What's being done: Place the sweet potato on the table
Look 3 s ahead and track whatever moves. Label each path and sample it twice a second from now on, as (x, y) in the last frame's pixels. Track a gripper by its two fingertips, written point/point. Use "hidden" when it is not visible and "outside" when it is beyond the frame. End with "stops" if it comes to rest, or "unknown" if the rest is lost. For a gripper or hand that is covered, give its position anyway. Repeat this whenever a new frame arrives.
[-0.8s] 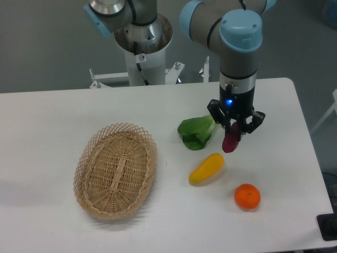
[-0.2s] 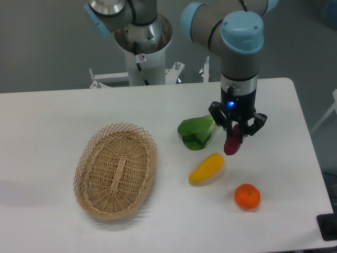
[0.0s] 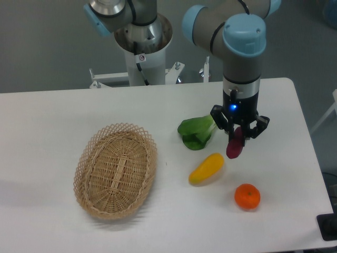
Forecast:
purple sweet potato: (235, 143) (221, 169) (190, 201) (185, 206) (179, 211) stops
gripper: (242, 143)/(232, 140) (228, 169)/(218, 166) (196, 202)/(187, 199) (187, 211)/(179, 208) (186, 212)/(176, 208) (199, 213)/(171, 203) (233, 202)/(200, 195)

